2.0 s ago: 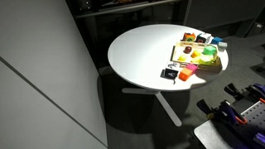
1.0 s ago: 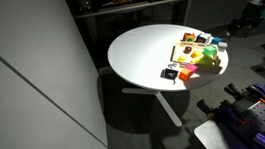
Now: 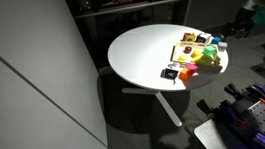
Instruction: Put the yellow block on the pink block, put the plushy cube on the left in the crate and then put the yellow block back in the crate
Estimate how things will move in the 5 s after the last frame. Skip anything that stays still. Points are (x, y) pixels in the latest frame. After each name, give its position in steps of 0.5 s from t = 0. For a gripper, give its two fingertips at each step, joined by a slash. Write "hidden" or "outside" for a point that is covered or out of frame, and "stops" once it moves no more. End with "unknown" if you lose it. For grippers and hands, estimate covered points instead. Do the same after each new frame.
yellow block: (206, 60) (206, 60) (206, 60) (206, 60) (206, 60) (206, 60) (205, 60) (202, 56) (198, 54) (196, 56) (196, 62)
black robot gripper: (222, 38)/(238, 38) (214, 45)/(229, 44) (207, 52)/(221, 50) (203, 56)/(216, 54) (202, 59)/(213, 56) (202, 60)/(211, 58) (202, 59)/(210, 57) (199, 54)/(206, 52) (196, 52)/(203, 49) (194, 54)/(201, 51) (195, 60)/(201, 56)

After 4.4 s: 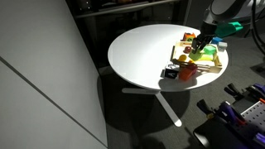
yellow block: (195, 55) (197, 61) (195, 63) stops
black robot gripper: (194, 53)/(200, 50) (195, 59)/(201, 56) (193, 62)/(199, 58) (191, 63)/(198, 59) (189, 63)/(199, 58) (185, 60)/(194, 54) (178, 62)/(186, 56) (176, 66)/(184, 60) (178, 72)/(184, 65) (177, 75)/(184, 67) (177, 75)/(183, 67)

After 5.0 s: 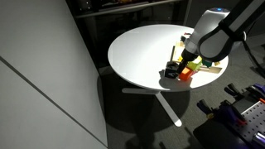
black plush cube with letter A: (172, 71) (172, 71) (172, 71) (172, 70) (171, 70) (171, 70) (170, 70) (169, 66) (169, 58) (171, 50) (176, 44)
black robot gripper: (177, 75)/(183, 67) (177, 75)/(183, 67) (177, 75)/(182, 67) (176, 74)/(180, 66) (174, 72)/(178, 64) (173, 73)/(176, 65) (173, 74)/(175, 67) (171, 70)/(173, 64) (171, 61)/(174, 56) (173, 52)/(175, 47) (178, 46)/(180, 41)

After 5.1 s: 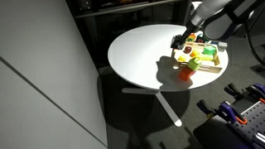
black plush cube with letter A: (178, 42) (186, 41) (193, 46) (199, 49) (204, 50) (207, 52) (208, 58) stops
black robot gripper: (179, 45)/(181, 40) (187, 44)/(189, 39) (194, 48)/(196, 43) (200, 50)/(202, 45) (205, 51)/(207, 46) (208, 53)/(210, 47) (204, 55)/(210, 48) (200, 55)/(207, 47) (199, 52)/(206, 45) (197, 54)/(206, 48) (195, 55)/(206, 50)

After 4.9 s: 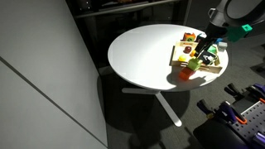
yellow block: (194, 64) (194, 64) (194, 64) (194, 64) (194, 64) (194, 64) (194, 64) (194, 64) (193, 60) (191, 59) (188, 59)
black robot gripper: (195, 55)/(206, 50) (195, 55)/(206, 49) (195, 54)/(206, 49) (192, 55)/(203, 50) (191, 59)/(202, 54) (192, 61)/(201, 56) (193, 62)/(200, 58) (194, 63)/(199, 58) (193, 59)/(198, 55) (192, 55)/(199, 52) (192, 52)/(200, 48)

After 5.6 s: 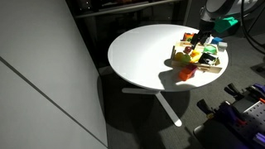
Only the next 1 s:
yellow toy lemon: (179, 56) (185, 57) (186, 57)
black robot gripper: (192, 48)/(202, 44) (187, 46)/(196, 42) (186, 44)/(195, 40)

